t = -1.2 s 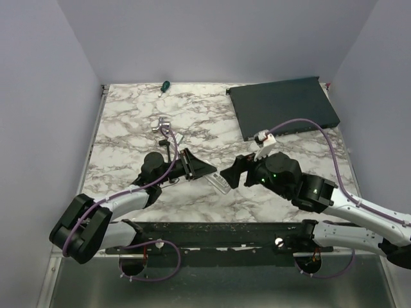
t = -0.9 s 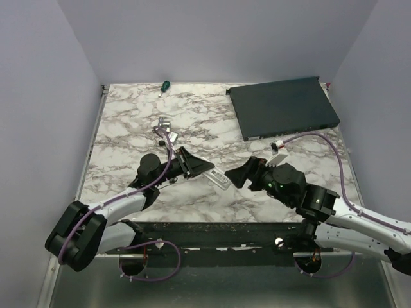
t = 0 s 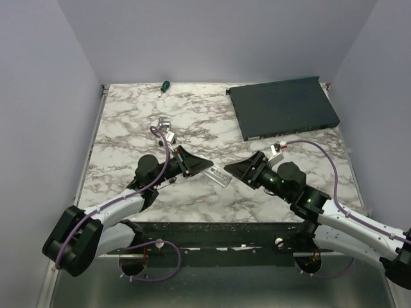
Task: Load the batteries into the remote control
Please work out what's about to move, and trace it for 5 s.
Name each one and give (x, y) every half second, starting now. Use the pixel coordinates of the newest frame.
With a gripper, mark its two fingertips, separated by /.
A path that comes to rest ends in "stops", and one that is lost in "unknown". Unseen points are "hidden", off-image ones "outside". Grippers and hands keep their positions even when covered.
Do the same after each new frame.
white remote control: (215, 172) (214, 172) (214, 172) (213, 171) (213, 171) (214, 173) (212, 175) (213, 176) (214, 175) (216, 173) (227, 162)
robot's left gripper: (212, 162)/(213, 161) (212, 162)/(212, 161) (211, 162)/(212, 161) (211, 162)/(212, 161) (211, 162)/(211, 161) (211, 163)/(211, 162) (213, 166)/(213, 166) (214, 167)/(214, 168) (214, 167)/(214, 168) (213, 166)/(215, 169) (193, 151)/(205, 149)
robot's right gripper: (226, 166)/(234, 173) (222, 171)/(229, 176) (221, 173)/(227, 177) (221, 174)/(225, 177) (219, 173)/(226, 178) (219, 172)/(228, 174) (215, 182)/(223, 173) (217, 186)/(222, 178) (215, 184)/(218, 180) (215, 183)/(216, 181) (228, 169)/(232, 167)

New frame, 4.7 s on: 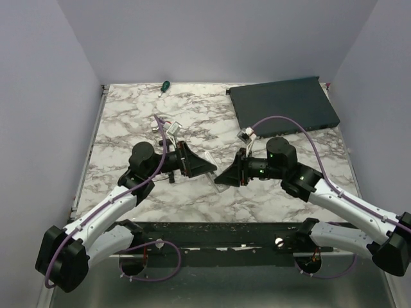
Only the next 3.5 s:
white remote control: (216, 172) (232, 157) hidden hidden hidden hidden (238, 171) (238, 171)
robot's left gripper: (211, 162)/(216, 166) (183, 151)/(197, 147) (166, 151)/(183, 146) (165, 151)/(182, 146) (165, 153)/(182, 148) (163, 153)/(180, 148) (158, 153)/(176, 147) (150, 156)/(169, 150)
robot's right gripper: (216, 179)/(218, 178) (232, 164)/(236, 163) (245, 165)/(249, 163) (243, 172)/(246, 170) (239, 177)/(246, 172) (228, 179)/(241, 171) (240, 154)/(255, 153) (262, 156)/(276, 162)

